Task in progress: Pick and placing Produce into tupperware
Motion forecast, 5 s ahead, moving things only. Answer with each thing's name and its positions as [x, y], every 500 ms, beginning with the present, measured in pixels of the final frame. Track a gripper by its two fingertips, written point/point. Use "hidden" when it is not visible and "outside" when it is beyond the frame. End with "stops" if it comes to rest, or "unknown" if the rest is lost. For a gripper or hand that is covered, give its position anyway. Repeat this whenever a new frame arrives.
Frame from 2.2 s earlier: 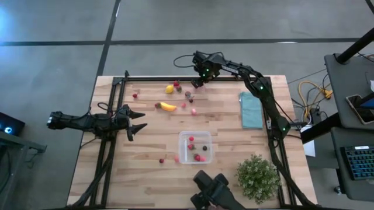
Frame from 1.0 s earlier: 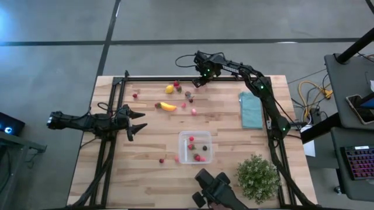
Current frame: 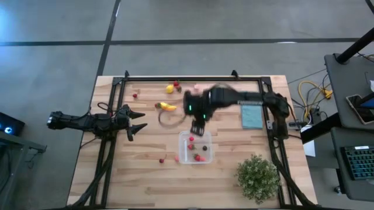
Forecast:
robot's right gripper: [195, 126]/[197, 121] [200, 143]/[203, 138] [194, 132]/[200, 124] [195, 118]/[200, 110] [190, 112]/[197, 106] [189, 113]/[195, 108] [193, 115]/[198, 111] [193, 113]/[197, 110] [194, 114]/[197, 112] [192, 131]/[195, 127] [195, 152]/[198, 145]

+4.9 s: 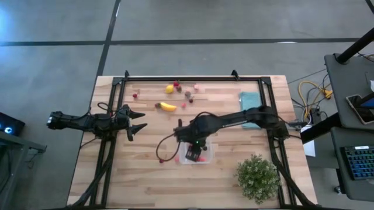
robot's right gripper: [195, 151]/[198, 145] [188, 122]/[195, 116] [194, 95]/[200, 91] [193, 87]/[199, 86] [192, 87]/[199, 86] [193, 87]/[200, 85] [193, 88]/[199, 87] [193, 89]/[196, 88] [191, 88]/[194, 86] [197, 135]/[199, 130] [195, 149]/[197, 143]

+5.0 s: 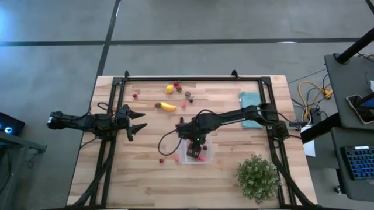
robot's right gripper: [195, 150]/[197, 144] [190, 112]/[192, 104] [194, 103]/[194, 95] [191, 105]/[190, 98] [190, 105]/[190, 99] [192, 104]/[192, 100] [192, 104]/[192, 100] [192, 102]/[192, 100] [192, 100]/[192, 98] [198, 120]/[198, 117] [199, 149]/[200, 145]

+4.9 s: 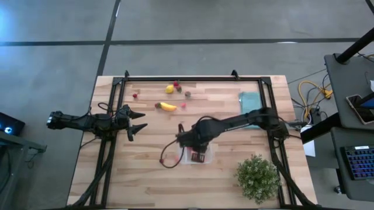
robot's right gripper: [199, 147]/[200, 144] [191, 150]/[191, 142] [184, 123]/[187, 116] [188, 95]/[193, 92] [184, 96]/[190, 91] stops

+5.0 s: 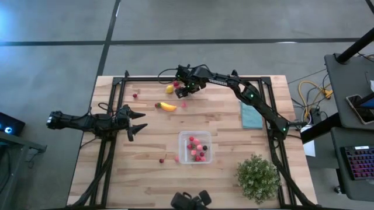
greyish purple berry: hidden hidden hidden [192, 87] [197, 101] hidden hidden hidden hidden [185, 155] [185, 155]
robot's right gripper: [184, 95]/[190, 92] [186, 94]/[190, 93] [187, 93]/[190, 92] [187, 85]/[191, 83] [194, 109]/[197, 106] [194, 141]/[196, 137] [191, 150]/[195, 142] [186, 129]/[192, 119] [192, 140]/[195, 129] [194, 134]/[194, 127] [234, 115]/[233, 107]

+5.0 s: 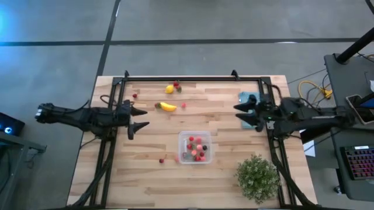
robot's left gripper: [148, 113]/[150, 123] [145, 109]/[148, 119] [119, 113]/[126, 120] [118, 113]/[123, 122] [129, 104]/[130, 113] [129, 108]/[130, 117] [125, 110]/[125, 119] [126, 110]/[128, 118] [126, 111]/[127, 119] stops
robot's right gripper: [234, 115]/[233, 107] [247, 116]/[245, 108] [240, 117]/[240, 110] stops

